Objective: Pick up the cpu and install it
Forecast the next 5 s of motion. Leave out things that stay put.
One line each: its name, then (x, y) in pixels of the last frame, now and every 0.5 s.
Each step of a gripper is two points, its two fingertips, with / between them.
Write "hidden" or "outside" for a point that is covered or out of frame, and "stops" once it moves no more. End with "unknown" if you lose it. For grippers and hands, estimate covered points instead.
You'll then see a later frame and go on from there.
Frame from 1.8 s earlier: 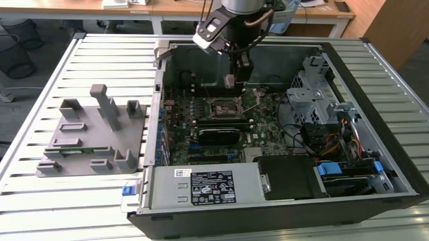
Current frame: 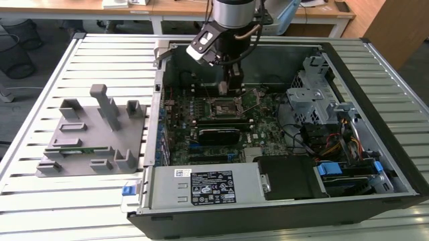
silver square CPU: (227, 88) (226, 90) (226, 92) (226, 94) (225, 96) (225, 97) (225, 99) (225, 100) (225, 101) stops
gripper: (230, 97)/(228, 85) (229, 99)/(227, 87) (228, 101)/(226, 89) (228, 104)/(226, 92) (228, 106)/(226, 94) (228, 106)/(225, 94) (227, 108)/(225, 96) (227, 110)/(225, 98) (227, 111)/(225, 99) stops

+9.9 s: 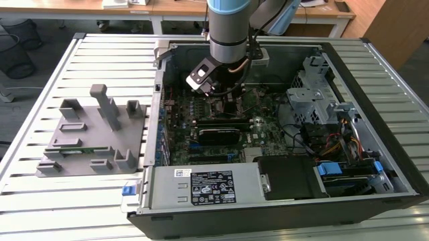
gripper: (226, 117)/(224, 104) (226, 117)/(224, 103) (226, 116)/(224, 102) (226, 113)/(225, 103) (226, 109)/(225, 106) (226, 106)/(226, 106) (226, 105)/(226, 105) (226, 104)/(226, 104) (226, 102)/(226, 102) (227, 100)/(227, 100) (227, 97)/(227, 97)

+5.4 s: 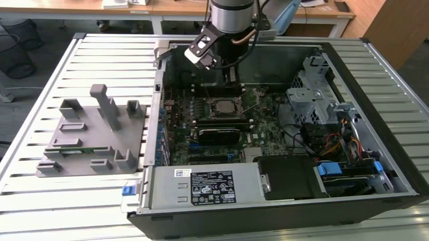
gripper: (227, 94)/(227, 93) (228, 90)/(228, 89) (228, 92)/(228, 92) (230, 94)/(230, 94) (238, 94)/(238, 94) (245, 94)/(244, 94) (247, 94)/(246, 93) (248, 94)/(248, 94) (250, 94)/(250, 94) (255, 93)/(255, 93) (257, 93)/(257, 93)

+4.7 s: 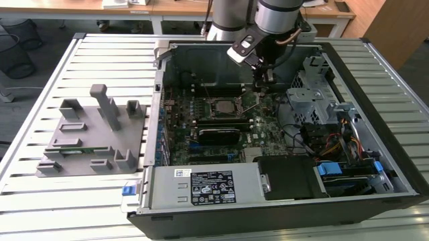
gripper: (255, 93)/(255, 93) (258, 94)/(258, 93) (260, 94)/(260, 94) (262, 95)/(262, 95) (263, 95)/(263, 95) (264, 95)/(264, 95) (263, 97)/(263, 97) (262, 98)/(262, 98) (261, 97)/(261, 97) (259, 96)/(259, 96) (256, 96)/(256, 95)

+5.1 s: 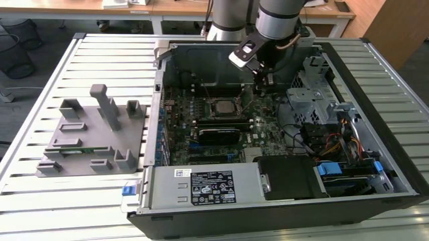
metal CPU socket retention plate: (245, 98) (243, 98) (241, 97) (238, 96) (235, 96) (228, 104) (225, 107) stops
gripper: (255, 96)/(255, 95) (253, 96)/(253, 95) (249, 96)/(249, 96) (246, 96)/(246, 96) (243, 97)/(243, 97) (239, 97)/(239, 97) (234, 98)/(234, 98) (230, 98)/(230, 98) (229, 99)/(228, 98) stops

